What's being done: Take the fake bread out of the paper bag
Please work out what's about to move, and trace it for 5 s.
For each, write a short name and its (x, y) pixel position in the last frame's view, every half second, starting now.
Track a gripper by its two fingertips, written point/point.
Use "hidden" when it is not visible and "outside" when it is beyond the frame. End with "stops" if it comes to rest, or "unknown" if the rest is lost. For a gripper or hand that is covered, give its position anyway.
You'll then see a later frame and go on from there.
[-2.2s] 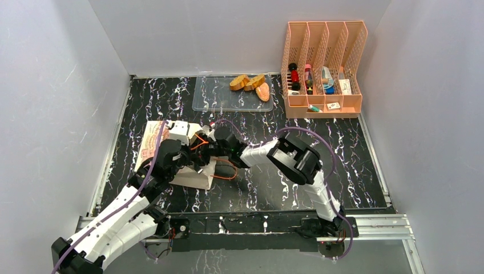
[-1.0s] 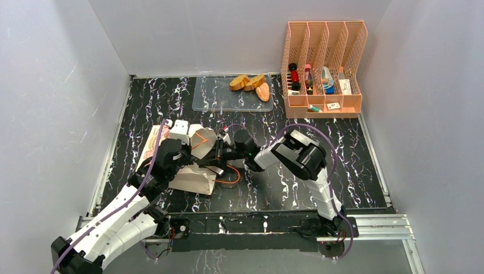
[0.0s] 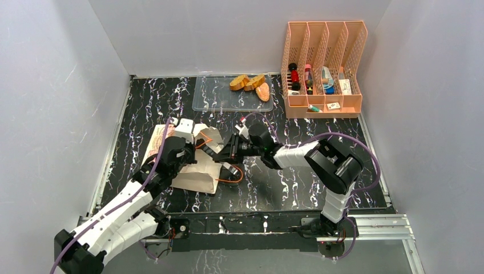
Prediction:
paper bag with orange handles: (183, 157) (185, 154) (189, 149) (190, 150) (191, 153) (192, 154) stops
black-tipped metal tongs: (220, 160) (206, 158) (199, 152) (201, 153) (208, 158) (216, 163) (219, 163) (222, 163) (211, 154) stops
robot's left gripper: (195, 146)/(195, 146) (198, 146)/(198, 146) (202, 147)/(202, 147) (203, 152)/(203, 152) (206, 155)/(206, 155) stops
robot's right gripper: (214, 161)/(214, 161) (206, 161)/(207, 161) (209, 157)/(216, 153) (215, 161)/(227, 154) (224, 168)/(235, 160) (220, 167)/(229, 160) (226, 167)/(231, 164) (225, 167)/(228, 166) (217, 163)/(220, 161) (218, 159)/(220, 158) (220, 151)/(222, 151)

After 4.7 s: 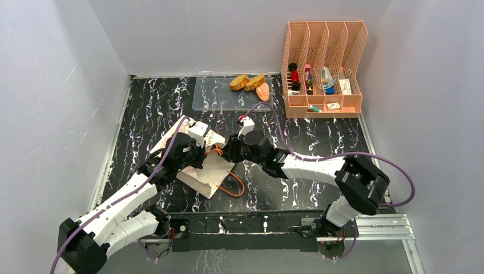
black-tipped metal tongs: (211, 152) (212, 153) (214, 155) (216, 157) (219, 160) (223, 176) (222, 183) (225, 176) (230, 164) (229, 159) (226, 159)
robot's right gripper: (220, 153)/(222, 152) (221, 150)/(224, 149) (221, 158)/(224, 158) (222, 157)/(225, 157) (225, 157)/(227, 158) (224, 182)/(227, 180) (229, 191)/(231, 189) (230, 184)/(232, 182) (233, 168)/(235, 167) (224, 162)/(226, 163) (223, 161)/(225, 161)

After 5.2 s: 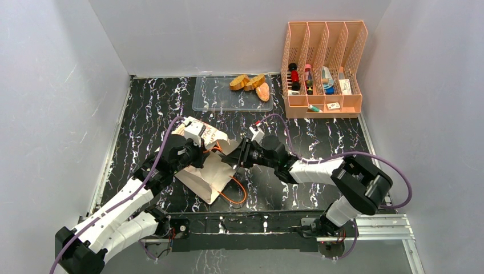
black-tipped metal tongs: (226, 159) (227, 160) (227, 161) (222, 159) (217, 156) (212, 154) (208, 152) (214, 154) (217, 154) (216, 154) (212, 153)
robot's left gripper: (210, 152)/(210, 152) (210, 152)/(210, 152) (210, 152)/(210, 152) (210, 152)/(210, 152) (210, 153)/(210, 153) (209, 153)/(209, 153) (205, 150)/(205, 150) stops
robot's right gripper: (223, 161)/(225, 161) (226, 163)/(228, 164) (225, 165)/(227, 166) (222, 163)/(224, 163) (219, 159)/(221, 160) (212, 155)/(214, 156) (211, 157)/(212, 157) (217, 159)/(218, 159) stops

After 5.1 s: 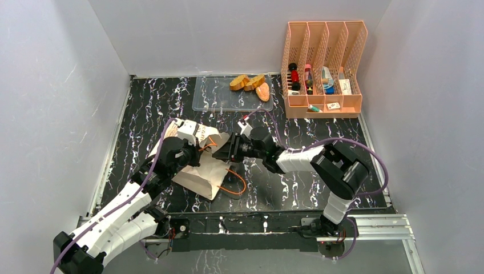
paper bag with orange handles: (190, 157) (190, 156) (187, 158) (183, 156) (178, 154) (167, 155) (163, 157) (165, 157) stops
black-tipped metal tongs: (211, 152) (205, 150) (214, 155) (220, 157) (226, 158) (235, 159) (239, 148) (229, 113) (222, 97) stops
orange ring-shaped bread: hidden hidden hidden hidden (199, 143) (209, 142) (218, 130) (213, 98) (207, 85) (207, 82) (207, 80)
robot's left gripper: (203, 149)/(203, 149) (203, 150)/(203, 150) (196, 146)/(196, 146) (194, 145)/(194, 145) (184, 144)/(184, 144) (173, 146)/(173, 146) (170, 147)/(170, 147) (173, 147)/(173, 147) stops
robot's right gripper: (213, 156)/(216, 157) (208, 154)/(209, 154) (218, 162)/(219, 162) (225, 164)/(225, 164) (236, 169)/(237, 169) (245, 169)/(246, 169) (245, 152)/(246, 153) (226, 111)/(228, 112) (223, 101)/(225, 101) (223, 102)/(226, 103) (229, 107)/(231, 108)

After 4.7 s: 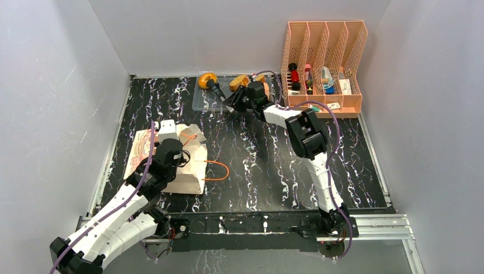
paper bag with orange handles: (166, 158) (168, 158) (173, 158) (183, 158) (191, 158) (195, 160) (201, 161) (202, 162) (200, 163) (197, 162) (194, 160)
black-tipped metal tongs: (222, 95) (226, 100) (234, 113) (246, 137) (252, 159) (242, 165) (230, 167) (221, 168) (214, 168) stops
robot's left gripper: (176, 148)/(176, 148) (177, 148)/(177, 148) (185, 147)/(185, 147) (198, 146)/(198, 146) (204, 148)/(204, 148) (207, 149)/(207, 149) (211, 156)/(211, 156) (213, 158)/(213, 158) (211, 160)/(211, 160) (209, 160)/(209, 160) (204, 154)/(204, 154)
robot's right gripper: (223, 102)/(226, 104) (229, 107)/(231, 108) (240, 118)/(241, 119) (262, 144)/(263, 144) (262, 173)/(263, 173) (249, 182)/(251, 182) (233, 174)/(235, 174) (220, 171)/(223, 173) (214, 172)/(217, 174) (204, 172)/(205, 172) (212, 170)/(213, 170)

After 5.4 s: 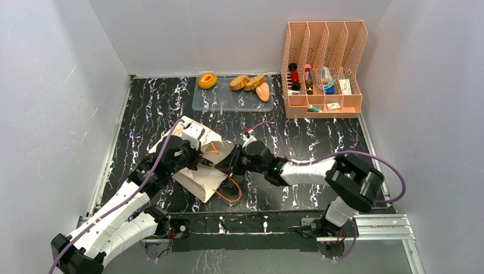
black-tipped metal tongs: (213, 164) (214, 165) (215, 166) (208, 162) (204, 160) (200, 159) (202, 159) (215, 161) (221, 163) (217, 162) (212, 159)
robot's right gripper: (217, 168)/(218, 168) (226, 163)/(227, 163) (219, 168)/(222, 169) (212, 164)/(215, 166) (211, 161)/(213, 164) (203, 158)/(207, 161) (200, 160)/(201, 161) (215, 159)/(215, 160) (226, 161)/(227, 161) (225, 161)/(227, 162) (221, 160)/(224, 162)

